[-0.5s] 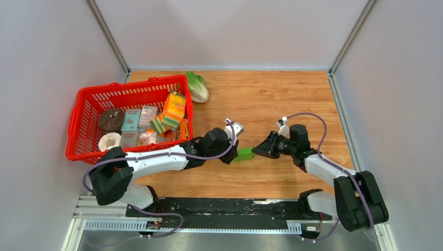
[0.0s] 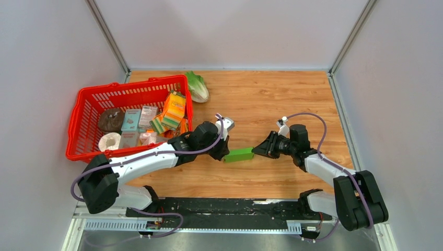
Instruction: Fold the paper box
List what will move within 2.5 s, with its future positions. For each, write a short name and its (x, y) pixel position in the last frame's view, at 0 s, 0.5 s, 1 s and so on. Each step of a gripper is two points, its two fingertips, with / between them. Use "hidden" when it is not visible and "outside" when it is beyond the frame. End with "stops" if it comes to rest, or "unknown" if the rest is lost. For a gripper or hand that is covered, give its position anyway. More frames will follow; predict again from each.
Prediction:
green paper box: (239, 155) (239, 154) (239, 154) (240, 156) (240, 161) (239, 166)
robot's left gripper: (229, 152)/(229, 152) (222, 160)/(222, 160) (227, 150)/(227, 150) (226, 156)/(226, 156) (220, 149)/(222, 151) (194, 142)/(198, 146)
robot's right gripper: (253, 150)/(254, 151) (253, 150)/(254, 151) (253, 150)/(254, 151) (255, 154)/(256, 154) (257, 157)/(265, 162) (254, 144)/(266, 145)

